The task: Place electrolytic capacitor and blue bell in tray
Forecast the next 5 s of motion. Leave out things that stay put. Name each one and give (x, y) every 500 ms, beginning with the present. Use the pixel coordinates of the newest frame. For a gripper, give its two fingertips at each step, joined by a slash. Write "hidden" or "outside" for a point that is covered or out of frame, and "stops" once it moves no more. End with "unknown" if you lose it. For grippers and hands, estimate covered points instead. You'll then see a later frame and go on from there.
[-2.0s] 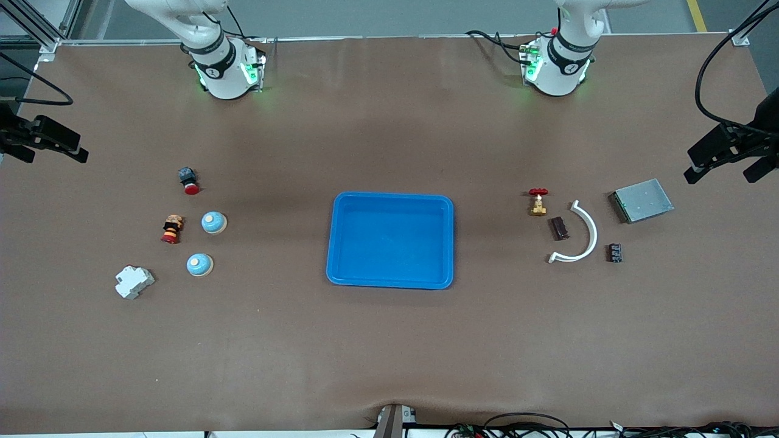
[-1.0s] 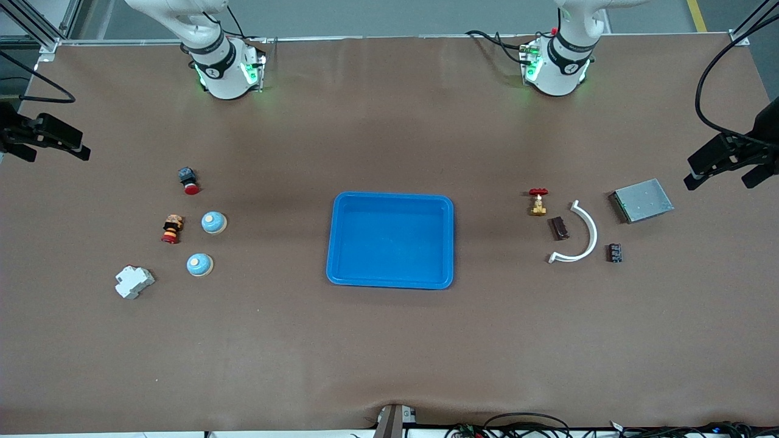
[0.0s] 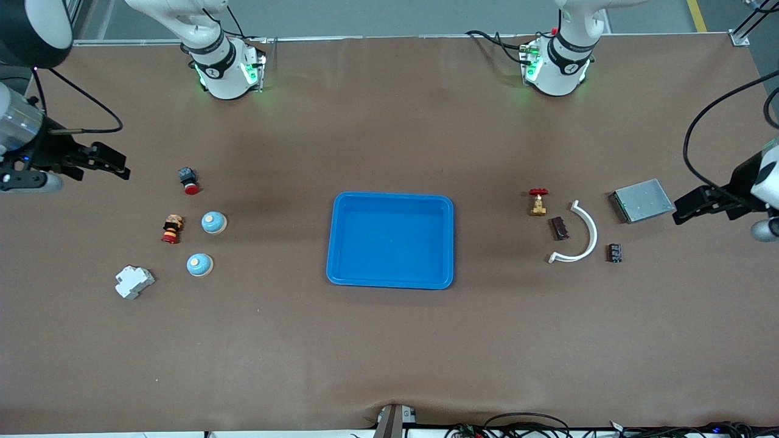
blue bell: (214, 223) (214, 223) (214, 223) (214, 223) (214, 223) (214, 223) (216, 222) (227, 215) (257, 200) (296, 201) (326, 207)
robot's left gripper: (677, 220)/(726, 216) (645, 237)/(688, 234) (637, 249)/(677, 247) (625, 261)/(664, 261) (611, 258)/(646, 260) (612, 255)/(647, 256) (606, 256)/(639, 257) (603, 257)/(635, 258) (601, 257)/(633, 258) (601, 257)/(629, 258) (609, 257)/(620, 258)
robot's right gripper: (84, 177)/(127, 176) (130, 194)/(167, 192) (163, 201)/(197, 201) (185, 216)/(216, 216) (194, 220)/(224, 220) (197, 223)/(226, 223) (204, 225)/(225, 225) (217, 213)/(239, 214) (249, 195)/(273, 201) (289, 194)/(312, 203) (325, 204)/(346, 214)

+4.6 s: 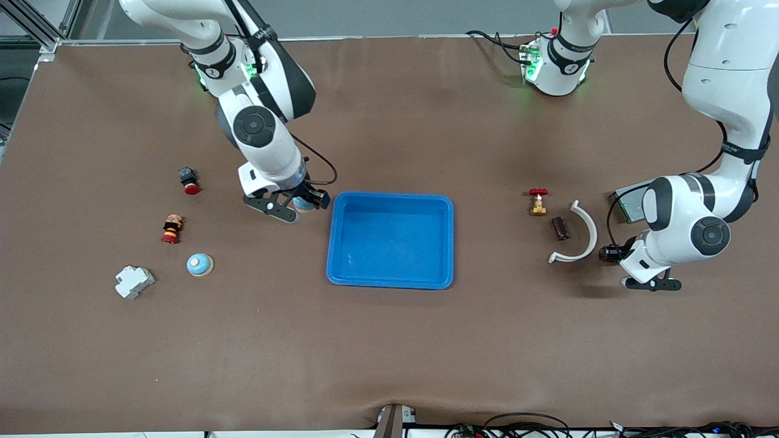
blue bell: (306, 201) (333, 209) (352, 218) (357, 224) stops
black electrolytic capacitor: (615, 253) (616, 255) (617, 258) (599, 260) (560, 258) (517, 251) (467, 239) hidden hidden hidden hidden
robot's left gripper: (603, 257)/(626, 258) (609, 258)/(621, 258) (622, 261)/(634, 261) (607, 265)/(620, 262) (565, 262)/(577, 256) (515, 250)/(526, 242) (467, 232)/(478, 224) (430, 227)/(440, 219) (429, 230)/(438, 223) (425, 226)/(434, 219) (420, 224)/(429, 217)
robot's right gripper: (296, 197)/(319, 206) (330, 204)/(351, 214) (346, 210)/(365, 220) (349, 218)/(368, 228) (350, 221)/(369, 231) (351, 220)/(370, 231) (351, 218)/(376, 233) (347, 217)/(375, 231) (313, 231)/(344, 242) (258, 243)/(293, 251) (205, 249)/(241, 250)

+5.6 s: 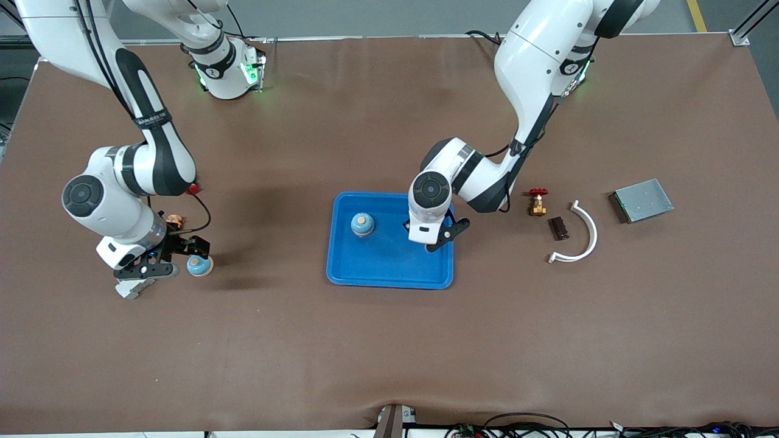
blue bell: (200, 264) (200, 264) (200, 264) (200, 264) (200, 264) (200, 264) (201, 265) (203, 265) (216, 262) (253, 256) (299, 247)
robot's left gripper: (420, 221)/(429, 215) (416, 226)/(436, 212) (430, 230)/(459, 213) (487, 232)/(523, 219) (556, 234)/(596, 231) (584, 247)/(622, 245) (569, 241)/(604, 240) (561, 235)/(594, 232) (552, 230)/(584, 225) (546, 229)/(576, 223) (542, 230)/(572, 225)
robot's right gripper: (170, 259)/(204, 256) (165, 260)/(198, 256) (173, 260)/(205, 257) (180, 261)/(211, 258) (187, 263)/(217, 259) (186, 267)/(217, 264) (188, 267)/(217, 264) (192, 267)/(213, 265) (203, 261)/(224, 259) (244, 253)/(266, 256) (291, 242)/(312, 248)

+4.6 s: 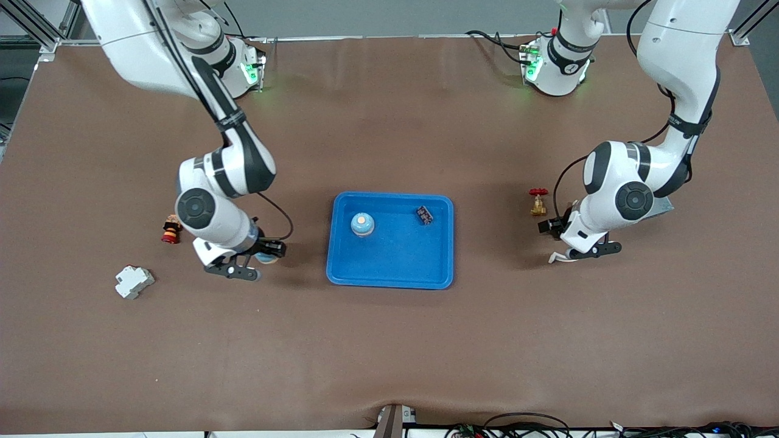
blue bell: (267, 253) (309, 246) (325, 250) (342, 254) (351, 256) stops
dark brown electrolytic capacitor: (559, 227) (559, 227) (559, 227) (559, 227) (560, 232) (542, 239) (505, 246) (461, 245) (428, 241) hidden hidden
robot's left gripper: (545, 229)/(575, 223) (542, 230)/(572, 225) (543, 229)/(570, 224) (550, 228)/(561, 226) (556, 233)/(566, 230) (543, 241)/(554, 237) (504, 245)/(515, 238) (463, 241)/(473, 234) (431, 240)/(441, 233) (422, 238)/(431, 231) (419, 239)/(428, 233)
robot's right gripper: (256, 250)/(278, 254) (300, 240)/(321, 247) (325, 241)/(345, 250) (336, 247)/(355, 257) (343, 250)/(362, 260) (347, 250)/(365, 260) (346, 252)/(364, 261) (345, 252)/(363, 262) (345, 254)/(364, 263) (342, 251)/(369, 265) (339, 246)/(367, 261)

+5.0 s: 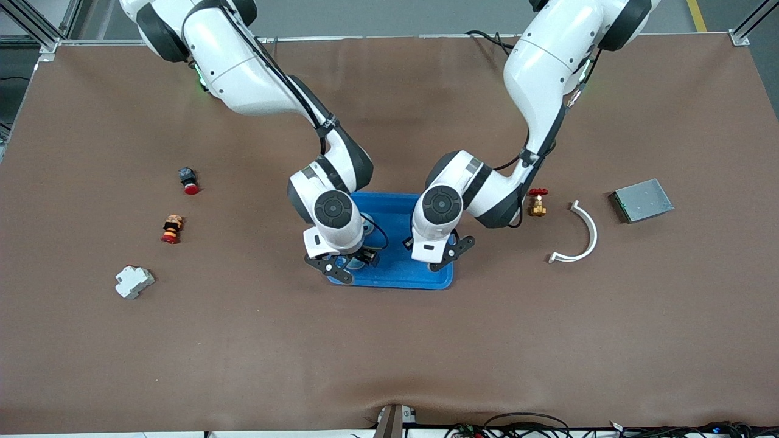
robot's left gripper: (419, 239)/(428, 233) (421, 241)/(429, 235) (420, 243)/(430, 236) (415, 254)/(443, 238) (444, 250)/(477, 233) (520, 246)/(557, 232) (610, 242)/(650, 233) (651, 237)/(694, 231) (674, 232)/(721, 227) (673, 224)/(728, 221) (678, 198)/(736, 196)
robot's right gripper: (339, 247)/(367, 262) (324, 245)/(356, 259) (251, 255)/(290, 261) (168, 255)/(211, 255) (80, 247)/(126, 245) (45, 217)/(93, 217) (62, 205)/(110, 206) (59, 201)/(107, 203) (48, 183)/(96, 185) stops

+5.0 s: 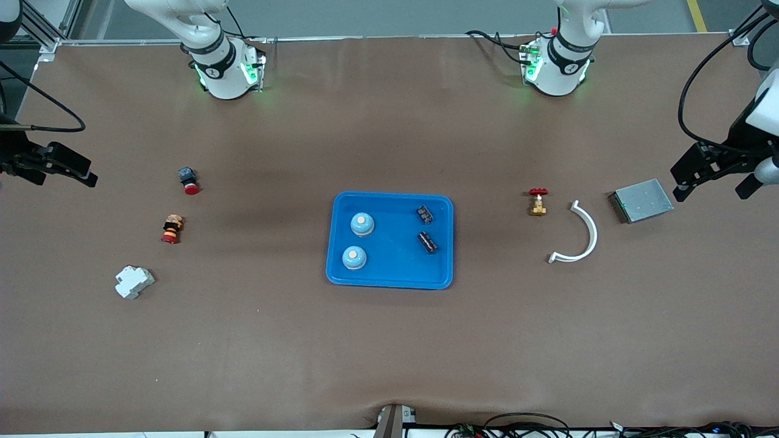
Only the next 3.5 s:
robot's left gripper: (678, 199)/(736, 196) (688, 195)/(745, 192) (683, 190)/(739, 187) (678, 187)/(734, 184) (671, 185)/(726, 183) stops

